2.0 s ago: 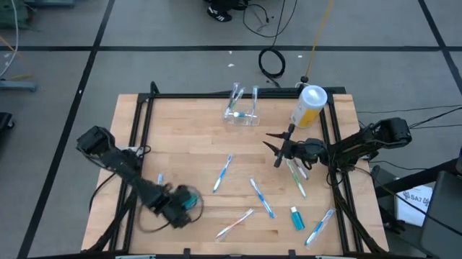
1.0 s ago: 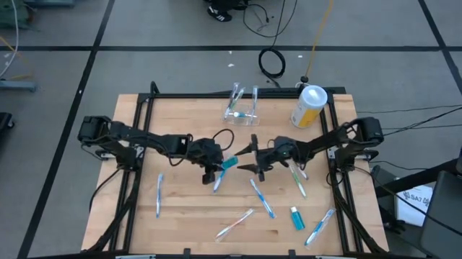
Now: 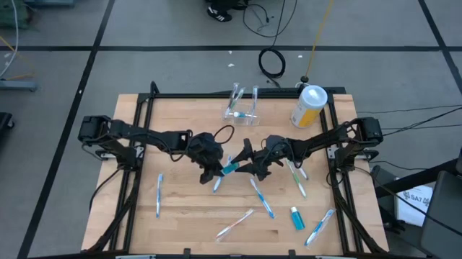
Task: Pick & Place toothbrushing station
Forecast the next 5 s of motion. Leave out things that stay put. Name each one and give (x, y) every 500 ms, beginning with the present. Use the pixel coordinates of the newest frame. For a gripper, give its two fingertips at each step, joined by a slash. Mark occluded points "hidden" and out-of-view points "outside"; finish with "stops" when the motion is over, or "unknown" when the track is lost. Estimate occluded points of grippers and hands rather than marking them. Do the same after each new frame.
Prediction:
small teal bottle with white cap: (229, 169) (231, 166) (232, 166) (232, 160) (233, 153) (239, 148) (246, 144) stops
robot's left gripper: (224, 171)/(224, 175) (225, 167)/(224, 170) (225, 166)/(225, 170) (227, 159)/(227, 164) (226, 150)/(227, 155) (222, 130)/(224, 136) (216, 130)/(217, 136) (222, 134)/(222, 140) (235, 137)/(235, 144) (237, 138)/(237, 148) (238, 136)/(238, 147)
robot's right gripper: (235, 171)/(232, 163) (235, 170)/(233, 165) (234, 167)/(233, 163) (234, 162)/(233, 158) (235, 157)/(235, 153) (238, 142)/(238, 138) (248, 146)/(248, 141) (250, 140)/(250, 135) (249, 144)/(250, 139) stops

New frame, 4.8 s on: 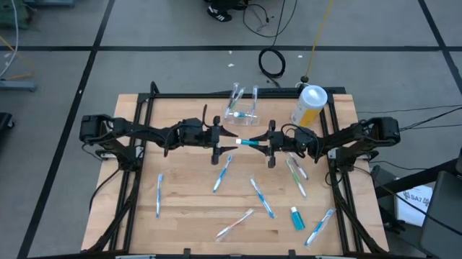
small teal bottle with white cap: (248, 142) (245, 143) (243, 144) (243, 143) (241, 134) (239, 124) (238, 111) stops
robot's left gripper: (238, 137)/(238, 147) (238, 137)/(238, 147) (238, 140)/(237, 151) (238, 142)/(237, 148) (237, 142)/(237, 147) (234, 118)/(235, 123) (237, 107)/(237, 112) stops
robot's right gripper: (250, 144)/(250, 140) (247, 146)/(247, 142) (246, 146)/(246, 141) (246, 146)/(246, 141) (245, 147)/(246, 140) (256, 136)/(259, 128) (260, 135)/(264, 126) stops

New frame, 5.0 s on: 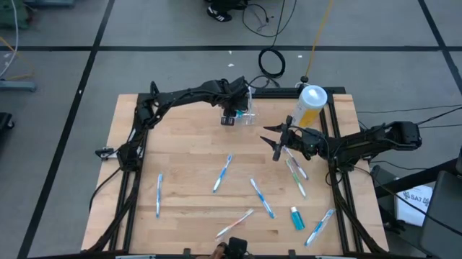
small teal bottle with white cap: (239, 112) (237, 115) (236, 118) stops
wrapped purple toothbrush: (297, 163) (297, 163) (297, 163) (297, 163) (297, 163) (297, 163) (297, 163) (294, 160) (287, 153) (278, 138) (263, 117)
robot's left gripper: (235, 106)/(234, 112) (237, 106)/(234, 114) (234, 97)/(233, 104) (216, 114)/(215, 119) (211, 133)/(210, 137) (205, 135)/(205, 139) (205, 133)/(205, 137) (206, 132)/(206, 137) (206, 132)/(206, 136) (206, 127)/(207, 131) (210, 122)/(211, 127)
robot's right gripper: (260, 136)/(263, 128) (260, 136)/(263, 128) (260, 137)/(263, 128) (260, 138)/(263, 130) (262, 142)/(265, 135) (272, 142)/(277, 137) (289, 151)/(295, 146) (290, 153)/(295, 149) (290, 149)/(290, 149) (267, 128)/(267, 128) (258, 105)/(259, 104)

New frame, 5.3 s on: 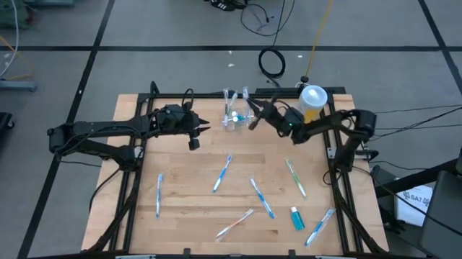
robot's left gripper: (209, 123)/(210, 127) (209, 124)/(210, 128) (209, 124)/(210, 128) (209, 124)/(210, 128) (202, 130)/(204, 133) (193, 150)/(195, 153) (180, 161)/(183, 163) (170, 179)/(174, 180) (158, 187)/(162, 187) (151, 188)/(155, 189) (160, 184)/(164, 185)
robot's right gripper: (247, 98)/(247, 98) (248, 98)/(248, 98) (252, 99)/(254, 98) (251, 104)/(256, 100) (256, 110)/(261, 105) (251, 116)/(256, 111) (250, 119)/(255, 114) stops

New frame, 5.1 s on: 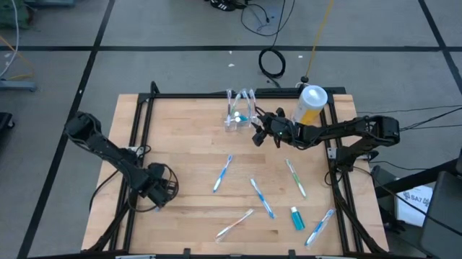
wrapped blue toothbrush: (160, 191) (168, 185) (195, 160) (224, 123) (235, 105) (234, 101) (224, 106) (219, 106) stops
robot's left gripper: (161, 184)/(164, 185) (169, 181)/(169, 181) (193, 163)/(194, 164) (223, 127)/(223, 128) (238, 102)/(238, 102) (238, 100)/(238, 101) (234, 104)/(235, 105) (226, 107)/(228, 108) (223, 109)/(225, 110) (223, 110)/(225, 111) (217, 108)/(223, 111)
robot's right gripper: (252, 122)/(257, 117) (252, 123)/(257, 117) (252, 122)/(257, 117) (252, 123)/(257, 118) (255, 126)/(260, 121) (257, 128)/(262, 124) stops

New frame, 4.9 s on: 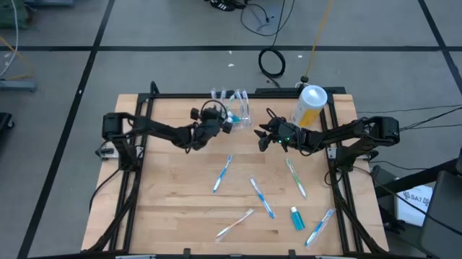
robot's left gripper: (217, 107)/(222, 109) (215, 106)/(223, 110) (219, 94)/(226, 98) (220, 89)/(225, 93) (227, 80)/(232, 85) (224, 86)/(229, 91) (225, 92)/(230, 96) (226, 95)/(228, 97) (227, 101)/(228, 102) (222, 102)/(227, 107) (213, 106)/(218, 113)

